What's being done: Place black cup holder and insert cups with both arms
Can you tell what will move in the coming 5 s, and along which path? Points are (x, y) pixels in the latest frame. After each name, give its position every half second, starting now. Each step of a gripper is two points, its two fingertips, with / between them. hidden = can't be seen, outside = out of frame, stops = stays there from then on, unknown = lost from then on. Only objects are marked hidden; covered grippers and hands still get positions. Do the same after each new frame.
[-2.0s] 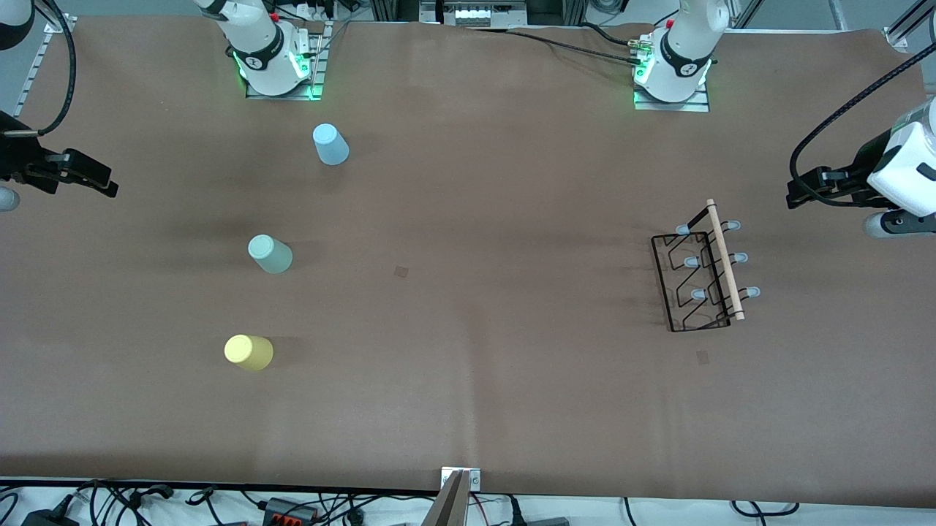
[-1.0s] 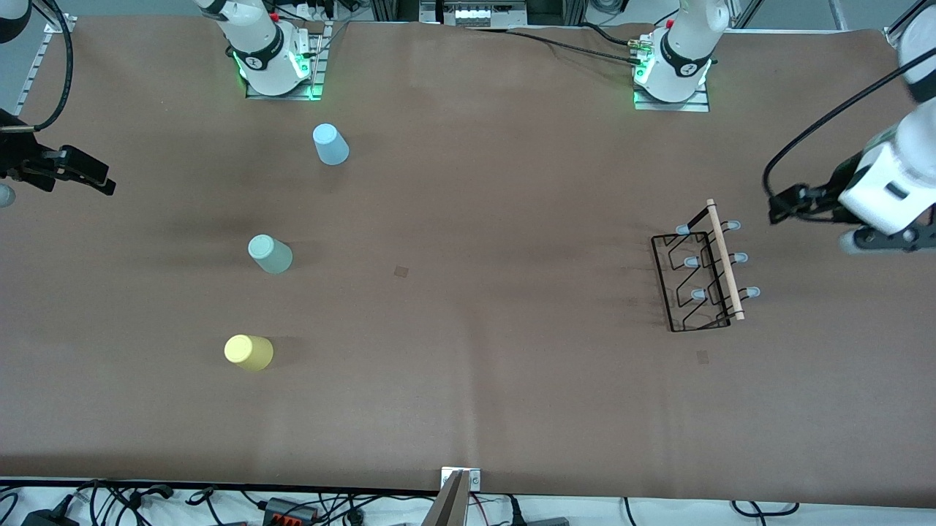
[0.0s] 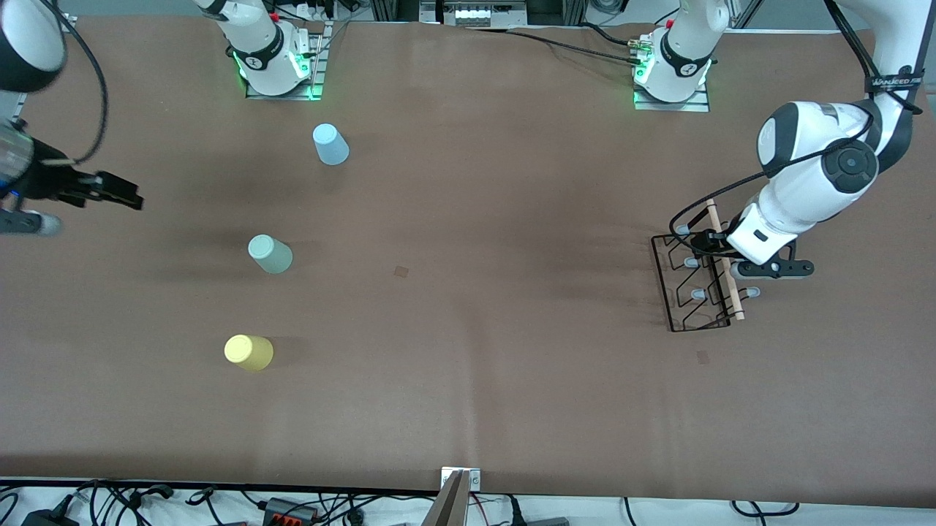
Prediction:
black wire cup holder with wooden handle: (703, 272) (703, 272) (698, 271) (656, 261) (552, 245) (487, 230) (463, 241) (457, 245) stops
pale green cup: (271, 253) (271, 253) (271, 253) (271, 253) (271, 253) (271, 253) (271, 253) (271, 253) (271, 253) (272, 256) (298, 259)
robot's left gripper: (697, 255)/(740, 255) (704, 254)/(726, 254) (712, 254)/(720, 254) (670, 244)/(678, 244) (549, 212)/(557, 213) (476, 197)/(484, 197) (452, 218)/(460, 219) (447, 222)/(456, 222) (447, 236)/(486, 235) (516, 277)/(565, 277) (559, 286)/(610, 286)
robot's right gripper: (87, 203)/(139, 205) (130, 221)/(179, 222) (153, 239)/(201, 238) (163, 241)/(210, 240) (197, 247)/(241, 245) (225, 255)/(266, 252) (234, 248)/(273, 246) (241, 248)/(278, 248) (247, 248)/(282, 248) (250, 250)/(276, 250) (273, 250)/(303, 248)

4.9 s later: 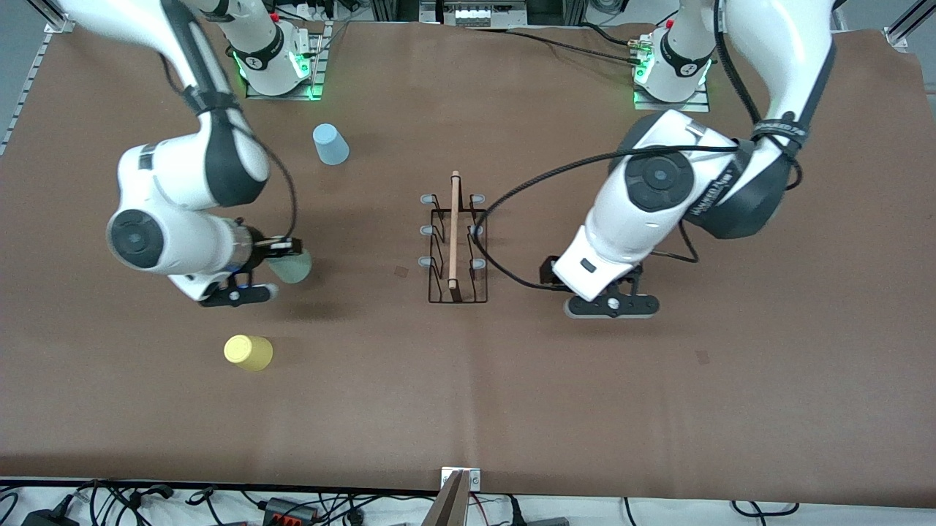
pale green cup: (290, 263) (371, 221) (408, 206) (423, 203) (429, 208) stops
robot's left gripper: (553, 285)/(603, 285) (637, 300)/(687, 304) (735, 267)/(792, 270) (773, 214)/(832, 214) (750, 221)/(804, 219) (743, 220)/(798, 219) (715, 217)/(771, 219) (706, 202)/(761, 205) (678, 193)/(733, 200) (649, 199)/(706, 202) (693, 235)/(750, 228)
robot's right gripper: (264, 253)/(294, 251) (356, 207)/(387, 205) (393, 185)/(423, 181) (400, 190)/(429, 186) (405, 197)/(434, 193) (410, 201)/(438, 198) (404, 202)/(445, 200) (330, 244)/(374, 251) (251, 306)/(293, 316) (211, 335)/(254, 337) (215, 348)/(257, 346)

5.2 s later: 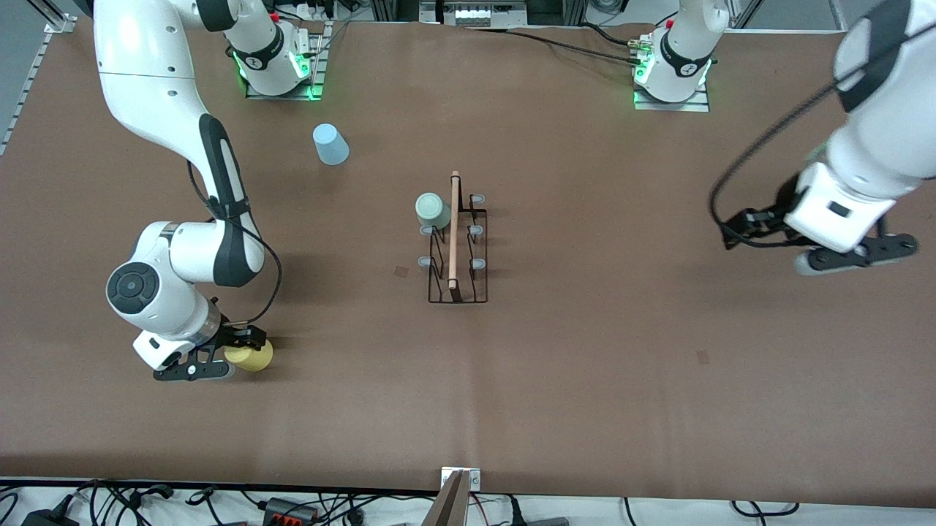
yellow cup: (249, 352) (249, 352) (249, 352) (254, 350) (291, 326) (371, 285) (418, 269) (424, 272) stops
robot's left gripper: (729, 245)/(785, 235) (757, 243)/(813, 240) (768, 224)/(826, 230) (765, 217)/(824, 224) (750, 207)/(808, 215) (758, 191)/(817, 198) (781, 208)/(840, 210) (773, 201)/(832, 204) (771, 201)/(829, 203) stops
robot's right gripper: (212, 349)/(255, 347) (220, 350)/(256, 348) (223, 353)/(255, 351) (226, 355)/(255, 353) (262, 329)/(293, 323) (355, 276)/(387, 271) (401, 264)/(433, 261) (406, 275)/(436, 273) stops

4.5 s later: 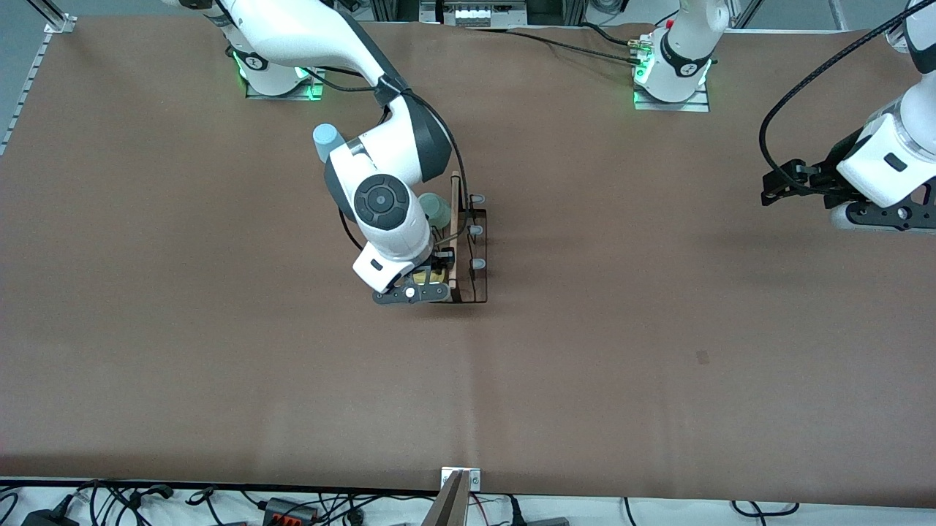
robot's right gripper: (407, 273)/(436, 271) (408, 272)/(437, 270) (407, 274)/(436, 272) (408, 274)/(437, 272) (402, 273)/(444, 272) (385, 278)/(431, 278) (290, 280)/(341, 285) (228, 286)/(279, 295) (143, 284)/(191, 296) (35, 251)/(89, 256) (45, 230)/(101, 233)

